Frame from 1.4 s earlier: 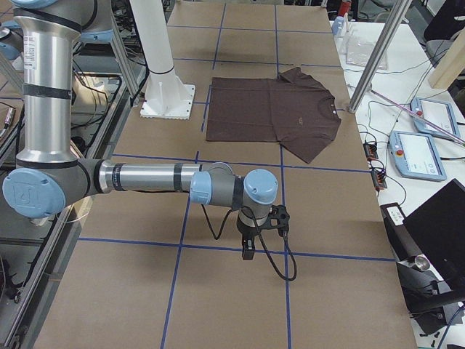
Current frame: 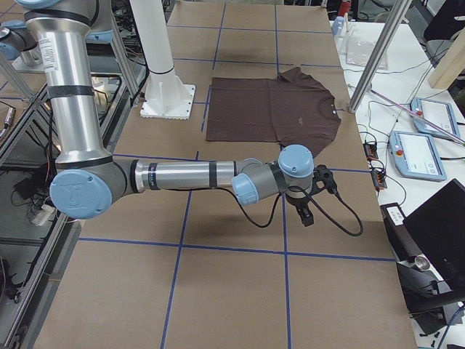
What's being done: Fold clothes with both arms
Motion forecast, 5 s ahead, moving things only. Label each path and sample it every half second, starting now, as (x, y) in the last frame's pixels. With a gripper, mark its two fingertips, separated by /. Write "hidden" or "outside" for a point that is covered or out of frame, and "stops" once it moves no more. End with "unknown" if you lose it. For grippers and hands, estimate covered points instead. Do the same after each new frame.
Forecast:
robot's right gripper: (294, 198)/(305, 220) (315, 160)/(320, 179) (314, 146)/(316, 160) (309, 149)/(310, 160) (308, 153)/(309, 163) (308, 154)/(309, 163) (308, 158)/(309, 164) (310, 156)/(310, 157) (309, 136)/(309, 137) (303, 126)/(303, 126) (304, 122)/(304, 122)

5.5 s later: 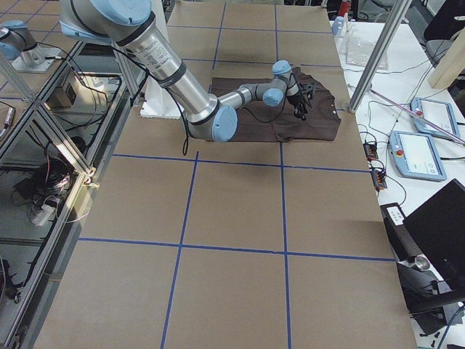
robot's left gripper: outside outside/(287, 0) (297, 23)/(293, 28) (301, 44)/(300, 48) (300, 57)/(300, 61) (298, 64)/(298, 67) (297, 65)/(297, 69) stops
robot's right gripper: (305, 115)/(304, 120) (310, 103)/(309, 116) (317, 114)/(320, 129) (319, 135)/(325, 152) (318, 137)/(324, 154) (318, 139)/(324, 155) stops

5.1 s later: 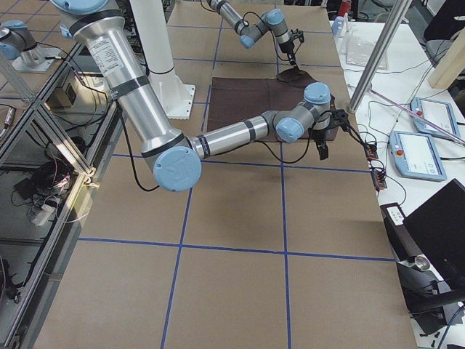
robot's left gripper: (296, 70)/(296, 70) (295, 84)/(295, 84) (295, 82)/(295, 87) (283, 69)/(281, 76) (253, 71)/(251, 76) (228, 73)/(227, 78) (221, 76)/(220, 80) (218, 77)/(217, 81) stops
robot's right gripper: (316, 142)/(322, 159) (317, 141)/(323, 158) (316, 138)/(321, 155) (291, 116)/(291, 133) (242, 114)/(240, 130) (228, 115)/(224, 130) stops

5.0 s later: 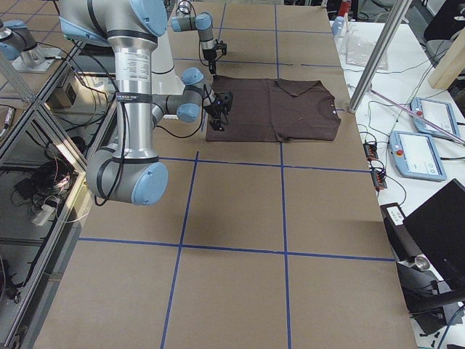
dark brown T-shirt: (272, 111) (272, 110) (272, 110) (272, 110) (272, 110) (269, 108) (262, 105) (257, 102) (265, 104) (272, 105) (276, 106)
robot's left gripper: (215, 79)/(215, 79) (218, 78)/(218, 78) (218, 78)/(218, 78) (219, 77)/(219, 78) (220, 77)/(220, 77) (220, 76)/(220, 77) (216, 64)/(216, 64) (208, 45)/(208, 45) (239, 42)/(239, 42) (270, 47)/(270, 47) (288, 59)/(288, 60)
robot's right gripper: (226, 116)/(223, 130) (219, 125)/(216, 136) (214, 132)/(211, 141) (211, 134)/(208, 143) (210, 135)/(208, 143) (210, 138)/(210, 138) (207, 122)/(207, 123) (199, 97)/(199, 97) (224, 92)/(224, 93) (262, 98)/(262, 99) (291, 113)/(291, 113)

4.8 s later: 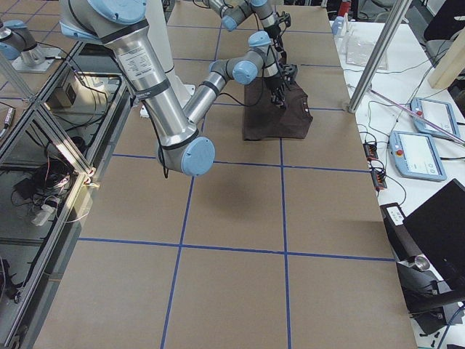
dark brown T-shirt: (276, 105) (277, 106) (277, 107) (278, 108) (278, 108) (278, 108) (278, 108) (278, 106) (284, 99) (295, 95) (298, 94)
robot's left gripper: (283, 56)/(283, 56) (294, 66)/(294, 67) (295, 72)/(295, 72) (289, 66)/(288, 71) (263, 70)/(261, 77) (253, 77)/(253, 81) (252, 79)/(252, 81) (255, 78)/(255, 78) (281, 66)/(281, 66) (310, 66)/(310, 67) (313, 60)/(312, 65)
robot's right gripper: (283, 108)/(283, 108) (301, 126)/(300, 127) (302, 136)/(302, 136) (301, 122)/(299, 132) (300, 119)/(298, 132) (300, 119)/(298, 132) (300, 119)/(298, 132) (300, 119)/(298, 132) (300, 120)/(297, 133) (300, 115)/(297, 128) (294, 108)/(292, 121)

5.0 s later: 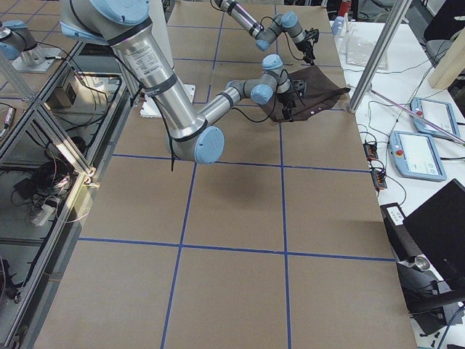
dark brown T-shirt: (298, 94) (298, 94) (298, 94) (298, 94) (298, 94) (297, 94) (285, 99) (271, 105) (264, 108) (261, 109) (259, 110)
robot's left gripper: (313, 60)/(312, 65) (309, 54)/(307, 63) stops
robot's right gripper: (294, 108)/(292, 121) (293, 102)/(291, 112) (293, 109)/(292, 116) (294, 116)/(293, 122) (294, 117)/(294, 121) (294, 114)/(294, 115) (274, 114)/(274, 114) (245, 111)/(245, 111) (235, 117)/(235, 117) (234, 109)/(234, 116) (225, 102)/(226, 113)

